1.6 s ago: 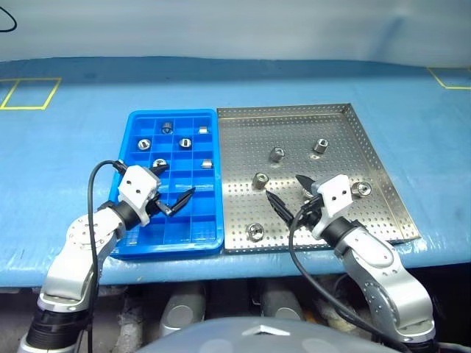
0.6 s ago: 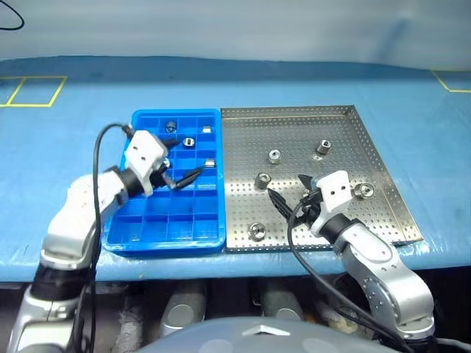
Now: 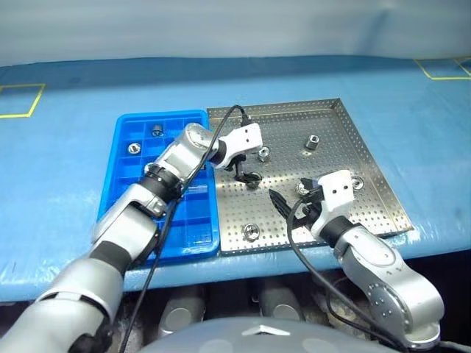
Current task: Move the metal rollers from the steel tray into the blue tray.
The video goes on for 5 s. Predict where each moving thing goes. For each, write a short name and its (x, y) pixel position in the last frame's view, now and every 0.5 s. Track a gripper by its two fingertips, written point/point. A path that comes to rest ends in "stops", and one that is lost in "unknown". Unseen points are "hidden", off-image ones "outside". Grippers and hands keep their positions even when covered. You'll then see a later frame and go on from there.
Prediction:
metal roller: (252, 182) (219, 165) (186, 148) (145, 139) hidden hidden hidden hidden hidden (121, 196) (127, 193)
metal roller: (251, 232) (252, 231) (254, 231) (258, 232) (257, 232) (256, 232) (255, 231) (252, 230) (250, 230) (241, 216) (207, 149)
metal roller: (263, 154) (267, 153) (271, 153) (280, 153) (277, 153) (274, 152) (270, 152) (265, 151) (260, 150) (258, 150) (265, 151)
metal roller: (312, 142) (314, 142) (315, 142) (322, 146) (321, 145) (320, 145) (317, 143) (311, 141) (304, 139) (302, 138) (311, 140)
metal roller: (302, 188) (305, 188) (307, 188) (314, 190) (312, 189) (311, 189) (308, 189) (304, 186) (299, 184) (297, 183) (305, 186)
metal roller: (355, 183) (356, 184) (356, 184) (363, 188) (362, 187) (361, 187) (359, 185) (353, 181) (347, 177) (345, 176) (353, 181)
left gripper: (255, 156)/(262, 178) (221, 145)/(229, 165) (188, 135)/(196, 152) (145, 132)/(157, 146) (182, 136)/(194, 157) (220, 140)/(231, 169) (261, 158)/(264, 196) (259, 184)/(257, 212) (257, 209)/(249, 229) (248, 210)/(240, 225) (210, 139)/(215, 157)
right gripper: (269, 189)/(300, 179) (252, 185)/(282, 171) (235, 180)/(264, 164) (209, 177)/(235, 155) (231, 181)/(259, 161) (254, 186)/(283, 167) (280, 199)/(310, 182) (281, 200)/(313, 185) (283, 201)/(317, 189) (273, 197)/(306, 185) (217, 174)/(244, 152)

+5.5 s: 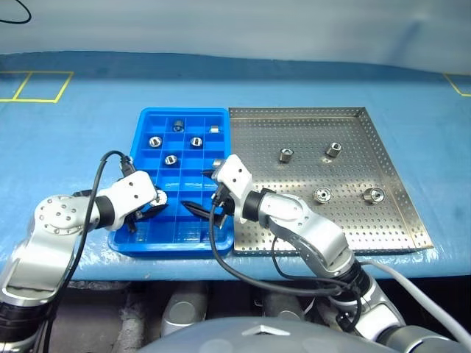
metal roller: hidden hidden hidden (124, 194) (116, 200) (116, 200) hidden hidden (153, 176) (141, 182) (138, 183)
metal roller: (158, 199) (157, 200) (168, 203) hidden (141, 216) hidden (151, 211) (173, 199) (173, 197) (163, 202) (159, 203)
metal roller: (286, 155) (280, 154) (281, 154) (263, 150) (250, 142) (232, 108) (188, 113) (144, 182) (144, 205) (144, 204) (135, 212)
metal roller: (333, 150) (327, 148) (329, 148) (308, 140) (297, 136) (297, 136) (311, 141) (341, 154) (343, 156) (331, 151) (327, 149)
metal roller: (322, 195) (317, 193) (322, 195) hidden (294, 181) hidden (304, 186) (329, 199) (329, 200) (318, 197) (315, 195)
metal roller: (373, 196) (367, 192) (369, 193) (349, 179) (340, 174) (340, 174) (353, 182) (381, 202) (381, 204) (371, 198) (366, 195)
left gripper: (159, 189)/(168, 205) (157, 191)/(165, 207) (199, 143)/(214, 170) (257, 121)/(271, 139) (251, 135)/(258, 146) (234, 101)/(244, 112) (190, 105)/(203, 118) (144, 173)/(158, 189) (145, 196)/(153, 214) (144, 195)/(152, 214) (141, 185)/(152, 207)
right gripper: (181, 202)/(202, 172) (187, 204)/(208, 176) (213, 194)/(237, 170) (249, 191)/(279, 176) (253, 189)/(286, 179) (235, 183)/(266, 168) (200, 190)/(223, 166) (157, 225)/(172, 189) (157, 231)/(173, 196) (167, 223)/(184, 191) (176, 214)/(193, 183)

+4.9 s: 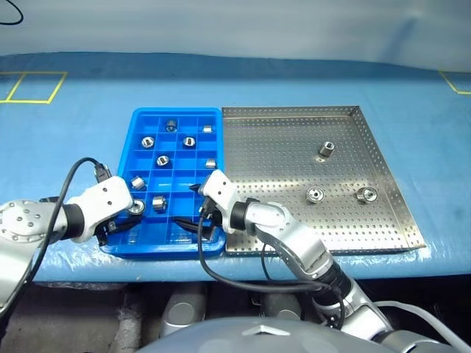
metal roller: (138, 183) hidden (128, 188) (121, 192) (121, 193) (123, 192) hidden (137, 183) (140, 181) (138, 181) (130, 187)
metal roller: (159, 203) (160, 201) hidden (145, 209) (145, 210) (146, 209) hidden (158, 201) (161, 201) (161, 201) hidden
metal roller: (136, 207) (131, 232) hidden (118, 243) (118, 245) (119, 243) hidden hidden hidden hidden hidden
metal roller: (327, 149) (327, 149) (316, 143) (305, 140) hidden hidden (245, 124) (181, 162) (183, 177) (186, 182) (178, 184)
metal roller: (315, 195) (316, 194) (306, 190) (297, 185) (298, 185) (300, 185) hidden (313, 191) (316, 193) (316, 192) (305, 188)
metal roller: (366, 195) (366, 195) hidden hidden hidden (350, 180) (352, 182) (364, 190) (367, 193) (366, 192) (357, 185)
left gripper: (135, 197)/(143, 218) (161, 138)/(188, 166) (215, 132)/(244, 150) (227, 144)/(255, 165) (224, 148)/(251, 168) (222, 147)/(250, 167) (165, 142)/(199, 157) (137, 188)/(171, 204) (146, 183)/(180, 199) (164, 176)/(196, 194) (177, 173)/(208, 192)
right gripper: (172, 219)/(188, 188) (191, 193)/(211, 165) (286, 155)/(311, 147) (298, 141)/(329, 138) (295, 130)/(324, 130) (296, 135)/(315, 133) (236, 125)/(254, 120) (175, 170)/(188, 156) (177, 185)/(191, 171) (212, 161)/(226, 148) (292, 182)/(313, 176)

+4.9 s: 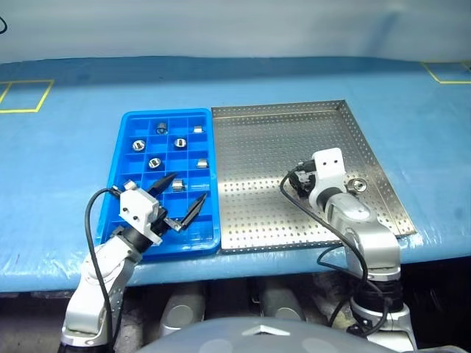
metal roller: (130, 187) (130, 187) (130, 187) (135, 185) (135, 184) (138, 182) (134, 185) (126, 189) stops
metal roller: (178, 185) (178, 182) (178, 181) (182, 179) (182, 179) (185, 178) (181, 179) (175, 181) stops
metal roller: (305, 188) (298, 181) (279, 166) (225, 170) (206, 185) (204, 199) (199, 207) (195, 209) stops
metal roller: (357, 185) (356, 185) (356, 185) (361, 189) (361, 189) (364, 191) hidden (355, 183) (348, 173) (327, 154) (311, 140)
left gripper: (176, 174)/(207, 193) (177, 172)/(207, 192) (169, 175)/(200, 194) (154, 183)/(186, 201) (152, 186)/(184, 202) (156, 184)/(187, 200) (165, 178)/(196, 197) (174, 174)/(203, 194) stops
right gripper: (291, 179)/(313, 174) (288, 182)/(307, 175) (269, 169)/(287, 160) (216, 177)/(232, 164) (197, 193)/(212, 179) (198, 199)/(212, 184) (275, 178)/(296, 168) (341, 175)/(364, 175) (336, 172)/(358, 171) (322, 163)/(340, 158) (308, 151)/(325, 146)

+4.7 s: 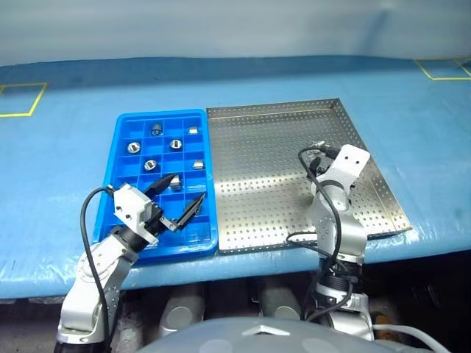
metal roller: (125, 190) (125, 190) (125, 190) (125, 190) (125, 190) (125, 190) (125, 190) (124, 190) (125, 189) (133, 186) (143, 180)
metal roller: hidden hidden hidden hidden hidden hidden hidden hidden hidden (154, 204) (163, 200)
metal roller: (174, 182) (174, 182) (174, 182) (175, 182) (175, 182) (176, 182) (175, 182) (175, 182) (175, 182) (180, 180) (190, 177)
metal roller: (319, 148) (305, 134) (292, 120) (288, 121) (293, 134) (298, 148) (303, 163) (301, 163) (277, 160) (193, 183) (178, 222)
left gripper: (177, 174)/(206, 193) (177, 174)/(206, 193) (177, 174)/(207, 193) (178, 171)/(207, 190) (180, 172)/(208, 191) (182, 173)/(209, 192) (183, 171)/(211, 191) (182, 171)/(211, 190) (170, 172)/(200, 190) (126, 180)/(160, 197) (115, 208)/(150, 225)
right gripper: (316, 158)/(333, 153) (303, 146)/(320, 141) (289, 134)/(308, 130) (283, 128)/(305, 125) (283, 135)/(306, 132) (282, 142)/(308, 138) (289, 154)/(314, 154) (290, 159)/(311, 158) (267, 163)/(285, 156) (184, 190)/(199, 176) (165, 232)/(182, 214)

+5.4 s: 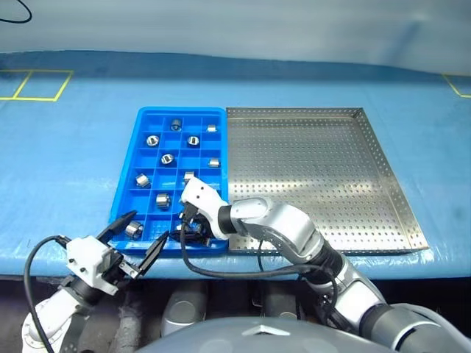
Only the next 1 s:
metal roller: (189, 177) (187, 178) (177, 180)
left gripper: (136, 211)/(169, 231) (141, 168)/(174, 189) (158, 152)/(191, 165)
right gripper: (169, 235)/(187, 215) (206, 160)/(226, 143) (263, 180)/(288, 174)

